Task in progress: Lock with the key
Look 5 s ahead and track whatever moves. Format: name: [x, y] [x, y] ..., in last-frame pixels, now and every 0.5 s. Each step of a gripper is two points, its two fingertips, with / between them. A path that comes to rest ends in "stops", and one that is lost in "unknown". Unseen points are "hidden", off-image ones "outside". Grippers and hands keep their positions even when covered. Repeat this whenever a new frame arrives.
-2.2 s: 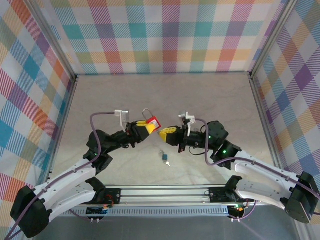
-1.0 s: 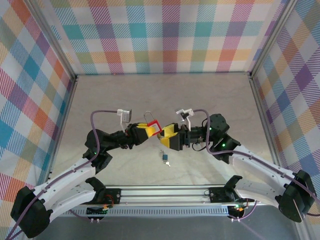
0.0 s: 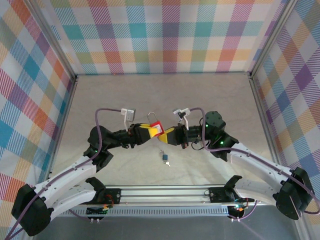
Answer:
red padlock: [155, 125] [154, 124] [155, 124] [155, 122] [155, 119] [154, 116] [143, 106] [152, 131] [156, 133] stops
single metal key: hidden hidden hidden [159, 131] [159, 131] [162, 131] [173, 149] [173, 134] [170, 132] [170, 133] [170, 134]
robot's left gripper: [158, 129]/[157, 130] [155, 127]/[155, 127] [156, 128]/[156, 128] [156, 124]/[156, 124] [155, 120]/[156, 121] [155, 117]/[155, 117] [144, 109]/[145, 109] [152, 134]/[153, 134] [158, 136]/[159, 135] [154, 137]/[159, 135] [144, 129]/[153, 126]
robot's right gripper: [159, 138]/[159, 138] [158, 136]/[158, 136] [160, 138]/[160, 137] [160, 134]/[160, 134] [160, 132]/[160, 131] [163, 136]/[163, 136] [175, 152]/[176, 152] [174, 137]/[174, 137] [171, 135]/[171, 135] stops

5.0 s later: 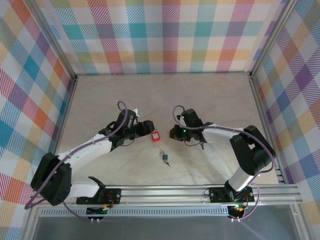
robot's left gripper: [144, 129]/[153, 127] [137, 135]/[148, 132] [141, 147]/[152, 145] [132, 144]/[144, 142] [129, 142]/[141, 140] [128, 142]/[140, 139] [128, 142]/[140, 139] [126, 143]/[138, 140] [125, 143]/[137, 140] stops
robot's right gripper: [170, 136]/[171, 136] [168, 136]/[173, 138] [170, 138]/[181, 142] [166, 154]/[178, 155] [160, 157]/[170, 157] [162, 156]/[171, 156] [164, 157]/[171, 157] [164, 159]/[171, 157] [163, 164]/[171, 161] [164, 163]/[172, 160] [165, 162]/[172, 159]

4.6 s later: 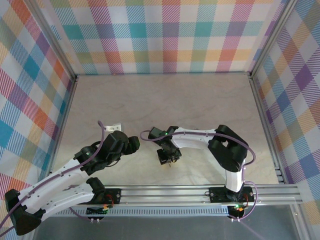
small silver keys on ring: [169, 164] [169, 164] [169, 164] [169, 164] [169, 164] [175, 158] [171, 164] [166, 170] [165, 170] hidden hidden
robot's left gripper: [124, 143]/[136, 140] [124, 143]/[136, 140] [123, 143]/[136, 140] [123, 143]/[136, 140] [124, 143]/[136, 141] [129, 143]/[141, 140] [139, 143]/[150, 139] [147, 141]/[155, 136] [136, 141]/[146, 137] [133, 142]/[142, 138] [126, 143]/[137, 139]
robot's right gripper: [165, 163]/[172, 160] [165, 162]/[172, 159] [165, 160]/[172, 159] [167, 159]/[172, 157] [167, 158]/[172, 157] [174, 153]/[179, 151] [166, 154]/[171, 151] [164, 156]/[169, 153] [164, 161]/[172, 158] [167, 168]/[176, 165] [163, 167]/[171, 164]

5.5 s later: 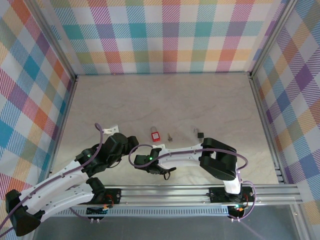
robot's left gripper: [124, 144]/[135, 140] [124, 144]/[134, 140] [124, 144]/[134, 140] [124, 144]/[134, 140] [124, 144]/[135, 140] [124, 143]/[135, 140] [124, 143]/[135, 140] [124, 143]/[135, 139] [124, 143]/[135, 139] [126, 143]/[137, 139] [137, 135]/[146, 134]
robot's right gripper: [165, 166]/[171, 164] [166, 165]/[171, 164] [170, 163]/[173, 162] [173, 164]/[175, 163] [176, 162]/[179, 162] [178, 162]/[179, 162] [179, 162]/[180, 162] [182, 165]/[184, 164] [183, 165]/[186, 165] [182, 163]/[184, 163] [173, 160]/[173, 159]

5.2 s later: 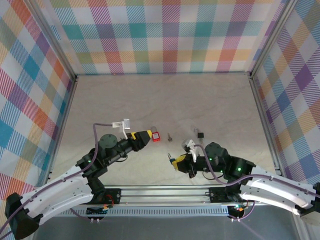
small blue padlock: [172, 160] [169, 151] [167, 148] [166, 148] [165, 148] [164, 148] [163, 149] [163, 150] [163, 150] stops
small silver keys on ring: [176, 169] [173, 159] hidden hidden hidden hidden hidden hidden hidden hidden [166, 160]
robot's left gripper: [145, 133]/[151, 132] [158, 135]/[161, 136] [160, 139]/[166, 139] [163, 139]/[168, 138] [160, 144]/[165, 144] [159, 144]/[163, 145] [158, 145]/[161, 145] [157, 144]/[161, 144] [159, 145]/[162, 145] [160, 147]/[160, 147] [160, 151]/[160, 151]
robot's right gripper: [174, 163]/[174, 162] [169, 157]/[169, 157] [167, 151]/[167, 150] [167, 151]/[167, 150] [165, 151]/[166, 150] [165, 152]/[165, 151] [164, 153]/[165, 152] [164, 154]/[165, 153] stops

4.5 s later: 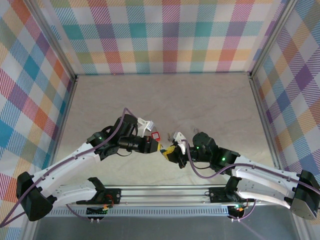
small blue padlock: [163, 151] [163, 152] [164, 155] [165, 158] [165, 159] [165, 159] [165, 159] [163, 156] [162, 153] stops
robot's left gripper: [160, 147]/[160, 147] [160, 151]/[160, 151] [160, 155]/[160, 155] [162, 157]/[162, 157] [161, 157]/[161, 157] [162, 156]/[162, 156] [162, 156]/[162, 156] [161, 153]/[160, 156] [155, 160]/[156, 163] [149, 146]/[154, 151] [149, 145]/[155, 149]
robot's right gripper: [164, 154]/[165, 153] [165, 155]/[165, 154] [165, 160]/[165, 159] [167, 161]/[166, 160] [166, 161]/[166, 160] [166, 161]/[166, 160] [167, 161]/[166, 160] [164, 158]/[164, 157] [165, 154]/[165, 154] stops

